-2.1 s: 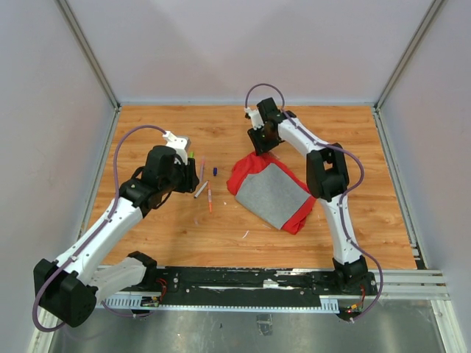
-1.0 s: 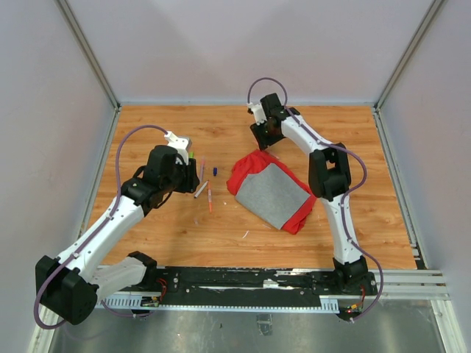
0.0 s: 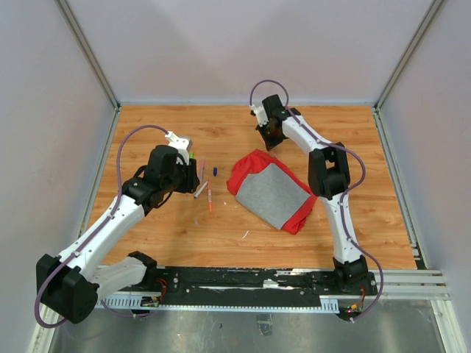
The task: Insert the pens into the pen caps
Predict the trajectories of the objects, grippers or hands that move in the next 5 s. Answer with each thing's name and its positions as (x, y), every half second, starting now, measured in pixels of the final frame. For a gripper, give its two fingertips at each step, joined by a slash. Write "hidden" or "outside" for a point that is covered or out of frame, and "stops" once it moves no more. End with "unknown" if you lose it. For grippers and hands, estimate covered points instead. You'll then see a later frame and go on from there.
slim pink pen: (268, 149) (264, 163) (259, 178) (246, 185) (237, 189) (235, 189) (233, 190) stops
robot's left gripper: (189, 180)/(199, 182) (186, 175)/(199, 177) (209, 186)/(221, 189) (232, 194)/(242, 198) (236, 195)/(243, 197) (239, 196)/(240, 197) (237, 197)/(237, 198) stops
robot's right gripper: (269, 149)/(270, 148) (284, 130)/(285, 130) (261, 175)/(262, 175) (243, 184)/(243, 184) (237, 187)/(237, 187) (233, 188)/(235, 188) (246, 187)/(262, 177) (261, 190)/(281, 171) (254, 208)/(270, 182) (240, 221)/(249, 192) (231, 217)/(238, 190)

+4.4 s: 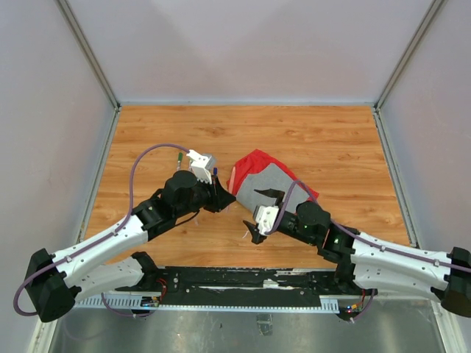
slim pink pen: (230, 190) (231, 190) (231, 191) (231, 191) (232, 190) (234, 189) (235, 190) (232, 188) (207, 172) (173, 168) (158, 162)
robot's left gripper: (234, 197)/(235, 198) (234, 198)/(235, 198) (234, 198)/(235, 199) (235, 199)/(235, 199) (235, 198)/(236, 198) (236, 196)/(237, 197) (238, 197)/(239, 198) (236, 197)/(237, 197) (210, 177)/(211, 177) (167, 174)/(168, 174) (156, 166)/(158, 166)
robot's right gripper: (243, 219)/(253, 190) (233, 218)/(240, 190) (226, 219)/(233, 192) (223, 216)/(232, 189) (224, 211)/(235, 185) (225, 208)/(237, 182) (227, 212)/(238, 185) (236, 228)/(245, 199) (253, 211)/(271, 187) (254, 227)/(269, 204) (251, 236)/(265, 212)

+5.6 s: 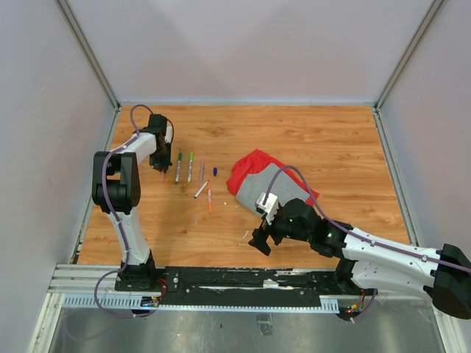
orange and white pen: (210, 199) (210, 199) (210, 199) (210, 199) (210, 199) (208, 199) (208, 199) (212, 199) (211, 202) (230, 197) (246, 208)
robot's left gripper: (163, 171)/(164, 171) (161, 170)/(167, 170) (159, 169)/(166, 169) (176, 164)/(185, 165) (209, 201)/(215, 201) (210, 196)/(217, 196) (207, 196)/(215, 196) (210, 198)/(214, 197) (212, 201)/(213, 201) (229, 199)/(231, 199) (247, 210)/(248, 210)
robot's right gripper: (249, 242)/(261, 219) (248, 243)/(259, 219) (249, 241)/(261, 218) (257, 224)/(277, 207) (267, 214)/(290, 203) (266, 217)/(289, 208) (265, 219)/(288, 209) (264, 221)/(287, 211) (264, 220)/(287, 211) (258, 207)/(277, 202) (251, 196)/(263, 196)

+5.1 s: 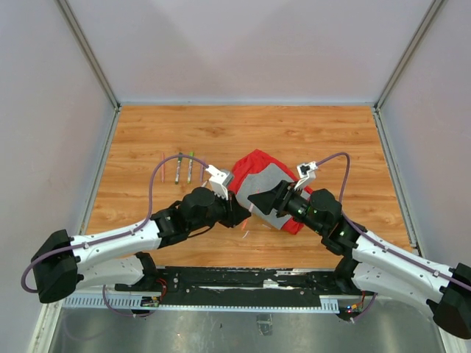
orange and white pen: (250, 211) (252, 210) (251, 210) (250, 210) (242, 206) (220, 195) (207, 188) (201, 185) (200, 186) (198, 186) (192, 184)
robot's left gripper: (249, 212)/(250, 213) (251, 212)/(252, 212) (251, 212)/(252, 212) (251, 211)/(254, 213) (244, 208)/(246, 208) (219, 194)/(221, 194) (211, 191)/(213, 191) (204, 188)/(206, 189) (204, 188)/(205, 189) (203, 189)/(205, 189) (197, 187)/(199, 187)
robot's right gripper: (250, 195)/(261, 195) (252, 199)/(259, 200) (249, 202)/(252, 203) (245, 204)/(246, 204) (249, 205)/(257, 203) (259, 220)/(277, 220) (256, 221)/(277, 226) (254, 221)/(272, 228) (259, 225)/(274, 230) (263, 226)/(271, 228) (255, 233)/(262, 231)

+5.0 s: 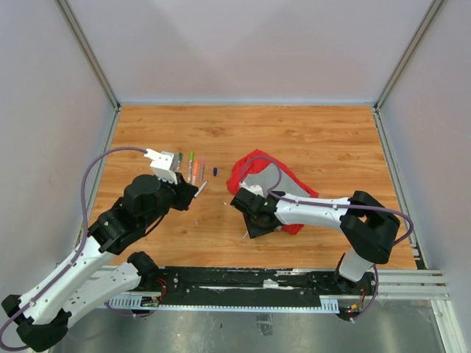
orange and white pen: (192, 184) (175, 180) (174, 180) (174, 180) (173, 180) (172, 180) (171, 180) (171, 180) (171, 180) (171, 180) (176, 182)
robot's left gripper: (195, 186)/(197, 187) (179, 182)/(181, 182) (178, 181)/(180, 182) stops
robot's right gripper: (254, 235)/(261, 232) (256, 242)/(260, 236) (255, 245)/(263, 232) (249, 225)/(268, 220) (253, 222)/(269, 211) (266, 240)/(265, 220) (267, 249)/(256, 234) (261, 243)/(253, 234) (261, 242)/(255, 235) (258, 237)/(257, 236) (255, 233)/(254, 231)

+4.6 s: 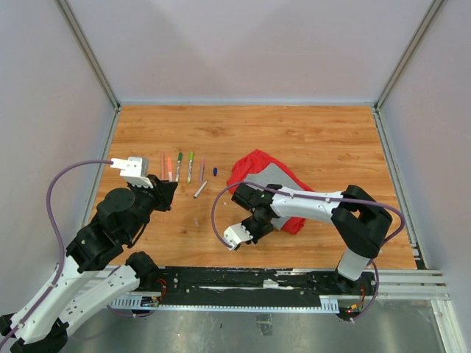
orange and white pen: (171, 180) (178, 182) (187, 183) (196, 185) (220, 196) (238, 206) (249, 212) stops
robot's left gripper: (174, 181)/(176, 181) (177, 181)/(179, 182) (189, 184)/(191, 184) (198, 186)/(200, 186) (222, 199)/(224, 199) (244, 215)/(246, 216) (251, 215)/(253, 216) stops
robot's right gripper: (258, 237)/(257, 235) (253, 232)/(253, 230) (250, 231)/(250, 230) (257, 217)/(258, 216) (272, 201)/(273, 201) (268, 193)/(269, 192) (263, 184)/(264, 183) stops

